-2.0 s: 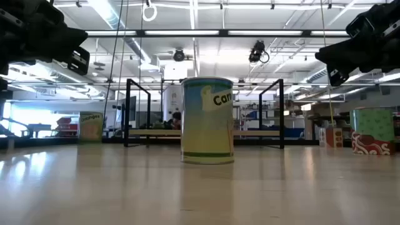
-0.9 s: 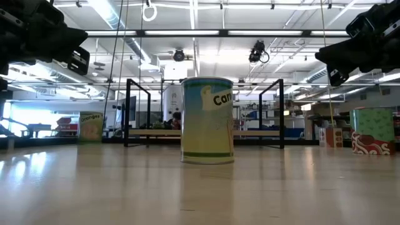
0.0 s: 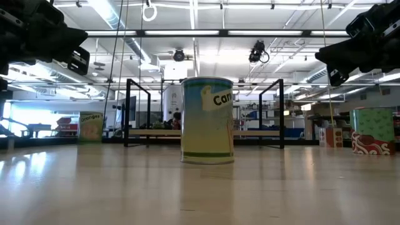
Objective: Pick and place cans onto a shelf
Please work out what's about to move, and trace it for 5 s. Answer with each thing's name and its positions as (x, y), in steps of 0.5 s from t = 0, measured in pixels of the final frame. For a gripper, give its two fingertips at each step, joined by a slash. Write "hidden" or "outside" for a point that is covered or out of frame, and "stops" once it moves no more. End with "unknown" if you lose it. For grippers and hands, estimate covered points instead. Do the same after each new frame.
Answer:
carrots can: (208, 121) (208, 121) (208, 121) (208, 121) (208, 121) (208, 121) (208, 121) (199, 105) (191, 89) (195, 89) (196, 104)
robot's right gripper: (318, 54)/(315, 57) (317, 55)/(314, 58) (308, 53)/(306, 54) (301, 15)/(301, 19) (237, 4)/(236, 12) (212, 34)/(209, 56) (193, 67)/(197, 86) (207, 91)/(203, 105) (187, 73)/(191, 86) (193, 81)/(205, 85) (186, 91)/(199, 96)

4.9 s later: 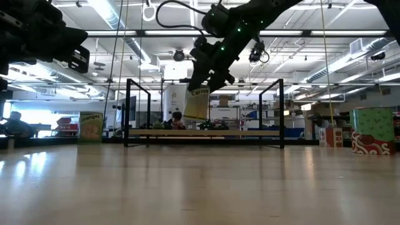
carrots can: (197, 103) (190, 109) (188, 112) stops
oranges can: (91, 128) (91, 128) (91, 128) (91, 128) (91, 128) (91, 128) (91, 127) (93, 126) (90, 126) (86, 127) (82, 127)
robot's left gripper: (86, 36)/(83, 34) (102, 47)/(101, 46) (104, 40)/(103, 37) (107, 18)/(107, 15) (108, 64)/(110, 64) (102, 91)/(110, 89) (73, 100)/(99, 100) (78, 117)/(102, 115) (81, 117)/(106, 116) (73, 111)/(99, 114) (71, 114)/(97, 116)
robot's right gripper: (188, 90)/(201, 95) (178, 98)/(192, 103) (177, 91)/(194, 97) (186, 33)/(202, 47) (196, 16)/(211, 29) (203, 28)/(216, 38) (206, 33)/(216, 43) (211, 38)/(221, 47) (208, 35)/(219, 45) stops

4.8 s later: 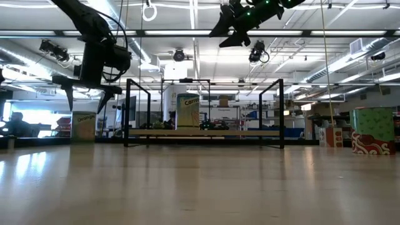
oranges can: (83, 128) (81, 127) (78, 127) (79, 128) (79, 128) (79, 128) (76, 128) (76, 128) (81, 120) (106, 80) (135, 45)
robot's left gripper: (72, 112)/(98, 115) (67, 113)/(93, 116) (66, 114)/(90, 116) (70, 116)/(94, 117) (68, 117)/(90, 116) (72, 122)/(94, 123) (63, 118)/(87, 121) (61, 118)/(84, 121) (66, 118)/(88, 120) (80, 86)/(103, 87) (123, 36)/(141, 29)
robot's right gripper: (208, 36)/(219, 45) (209, 38)/(219, 48) (210, 40)/(220, 49) (210, 39)/(220, 49) (210, 40)/(221, 50) (212, 45)/(223, 54) (215, 50)/(224, 58) (215, 50)/(224, 58) (215, 50)/(224, 57) (222, 37)/(231, 46) (225, 27)/(237, 34)

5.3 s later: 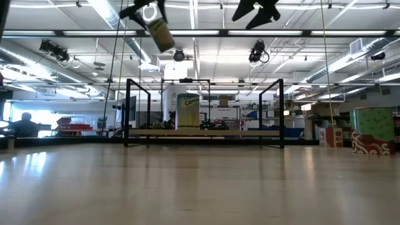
oranges can: (161, 36) (193, 59) (201, 82) (198, 101) (189, 108) hidden hidden hidden hidden hidden hidden
robot's left gripper: (153, 33)/(169, 25) (188, 56)/(203, 47) (196, 83)/(213, 75) (187, 95)/(204, 91) (184, 101)/(201, 101) (184, 107)/(203, 108) (183, 109)/(201, 109) (181, 100)/(200, 100) (189, 87)/(201, 86) (187, 95)/(187, 95) (190, 103)/(190, 103)
robot's right gripper: (234, 21)/(247, 29) (247, 33)/(258, 37) (253, 44)/(265, 48) (242, 53)/(257, 59) (234, 57)/(249, 63) (233, 55)/(247, 62) (232, 54)/(246, 61) (228, 51)/(242, 59) (228, 50)/(242, 59) (227, 50)/(242, 59) (229, 42)/(243, 53)

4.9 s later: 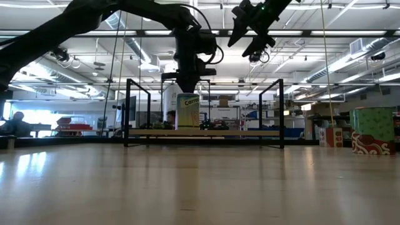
green and red patterned can: (373, 131) (373, 131) (373, 131) (373, 131) (373, 131) (373, 131) (375, 131) (358, 104) (268, 58) (232, 84) (229, 103)
robot's left gripper: (190, 102)/(190, 102) (195, 104)/(195, 104) (195, 92)/(196, 92) (199, 46)/(203, 44) (170, 0)/outside outside outside outside outside outside outside
robot's right gripper: (228, 46)/(242, 56) (232, 35)/(246, 46) (232, 35)/(246, 46) (243, 8)/(251, 20) (312, 28)/(310, 43) (341, 87)/(355, 90) (360, 124)/(382, 121) (355, 111)/(375, 113) (253, 39)/(266, 50) (225, 92)/(229, 91) (223, 113)/(228, 113)

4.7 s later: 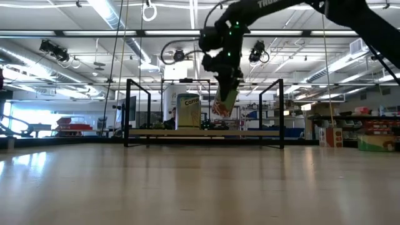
green and red patterned can: (225, 102) (232, 104) (239, 106) (246, 110) (250, 117) stops
robot's right gripper: (224, 102)/(228, 102) (222, 111)/(227, 111) (227, 102)/(233, 102) (247, 111)/(250, 109) (247, 115)/(252, 113) (234, 103)/(242, 101) (223, 24)/(237, 32) outside outside outside/(324, 6) outside

